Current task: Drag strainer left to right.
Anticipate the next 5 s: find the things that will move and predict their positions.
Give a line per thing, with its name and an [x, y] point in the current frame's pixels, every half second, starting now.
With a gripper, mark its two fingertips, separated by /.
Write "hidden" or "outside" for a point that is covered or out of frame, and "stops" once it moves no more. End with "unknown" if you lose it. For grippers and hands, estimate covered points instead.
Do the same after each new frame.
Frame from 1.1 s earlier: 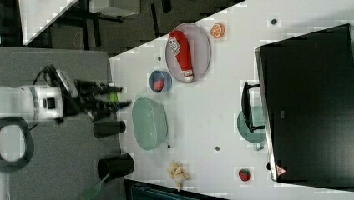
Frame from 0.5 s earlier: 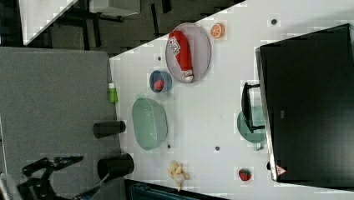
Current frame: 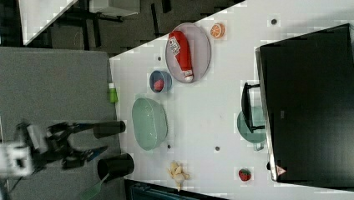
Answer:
green oval strainer: [149, 123] [149, 123] [149, 123] [150, 122] [151, 121] [155, 120] [161, 120] [166, 119] [180, 118] [196, 117] [207, 116]
black robot gripper: [98, 125]/[108, 147] [109, 124]/[118, 144] [120, 123]/[128, 141] [135, 119]/[141, 138] [150, 115]/[154, 136] [159, 112]/[161, 134] [165, 110]/[167, 133] [171, 108]/[173, 132] [188, 105]/[189, 130] [207, 102]/[208, 129] [216, 102]/[218, 129]

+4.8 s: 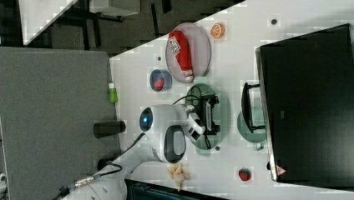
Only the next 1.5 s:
green oval strainer: [206, 116] [209, 116] [212, 115] [213, 115]
black robot gripper: [218, 101]/[219, 128] [214, 105]/[216, 131] [211, 110]/[213, 135] [209, 113]/[212, 136]

